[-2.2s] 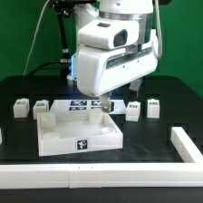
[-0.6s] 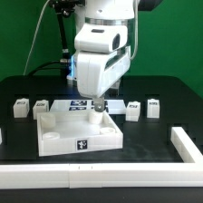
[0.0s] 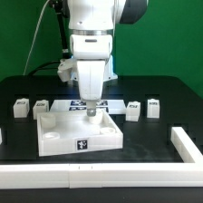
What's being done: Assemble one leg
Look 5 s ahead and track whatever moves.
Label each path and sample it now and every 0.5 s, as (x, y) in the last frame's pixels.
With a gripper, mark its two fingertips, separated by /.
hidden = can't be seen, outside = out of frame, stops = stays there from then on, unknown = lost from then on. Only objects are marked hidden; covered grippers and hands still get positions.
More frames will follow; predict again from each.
white square tabletop: (79, 133) (79, 133) (79, 133) (79, 133) (79, 133) (78, 134) (85, 135) (101, 137) (122, 142) (137, 146) (141, 147)
gripper: (92, 114)/(93, 104) (87, 113)/(86, 103) (88, 115)/(83, 106) (86, 123)/(81, 112) (82, 124)/(78, 114) (80, 119)/(80, 118) (81, 119)/(80, 118) (106, 122)/(106, 121) (126, 128)/(125, 127) (141, 133)/(141, 131) (143, 133)/(142, 132)

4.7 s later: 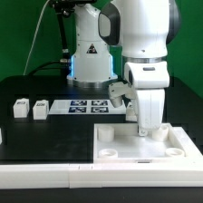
gripper: (143, 133)/(142, 132) (143, 135)/(141, 130) (144, 139)/(140, 127) (145, 128)/(142, 117) (145, 109)/(144, 100) (136, 109)/(150, 102) (135, 107)/(160, 103) (137, 105)/(164, 104) (140, 102)/(168, 101) (137, 100)/(164, 100) (141, 95)/(168, 95)

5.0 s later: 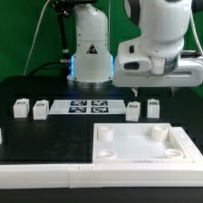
white table leg with tags: (133, 111) (133, 111) (133, 111) (133, 111) (132, 111) (131, 111) (130, 111) stops
gripper: (141, 95)/(168, 95) (141, 96)/(167, 95) (147, 99)/(173, 98) (149, 102)/(174, 102) (146, 103)/(171, 102) (143, 104)/(168, 103) (142, 104)/(167, 104) (140, 104)/(165, 103) (142, 104)/(167, 103) (143, 105)/(167, 104) (149, 105)/(162, 104)

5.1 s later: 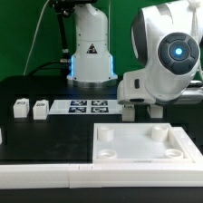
white table leg with tags: (155, 109) (156, 102) (157, 86) (158, 82) (159, 82) (161, 82) (170, 84) (176, 88) (183, 103) (174, 109) (172, 115)
gripper: (150, 105)/(161, 104) (150, 104)/(161, 104) (150, 75)/(162, 75) (153, 81)/(165, 81) (154, 77)/(167, 75) (152, 79)/(165, 77) (160, 81)/(174, 79) (165, 85)/(180, 82) (171, 101)/(186, 97) (166, 102)/(182, 99) (159, 109)/(175, 107)

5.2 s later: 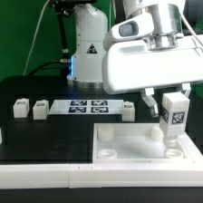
white table leg with tags: (174, 119) (178, 134) stops
gripper: (162, 114)/(178, 112) (166, 131)/(182, 128) (166, 132)/(181, 129) (162, 132)/(184, 129) (155, 133)/(190, 128) (154, 115)/(191, 110) (156, 114)/(193, 109) (157, 118)/(193, 109) (160, 120)/(197, 111) (156, 122)/(192, 113) (164, 126)/(201, 118)

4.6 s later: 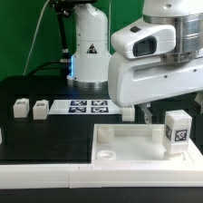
gripper: (156, 122)/(192, 113) (163, 127)/(200, 118) (170, 127)/(187, 123) (170, 126)/(188, 123) (170, 124)/(189, 127) (172, 122)/(186, 129) (164, 120)/(199, 132) (161, 126)/(201, 127) (162, 132)/(196, 123) (171, 129)/(187, 125) (170, 126)/(189, 128)

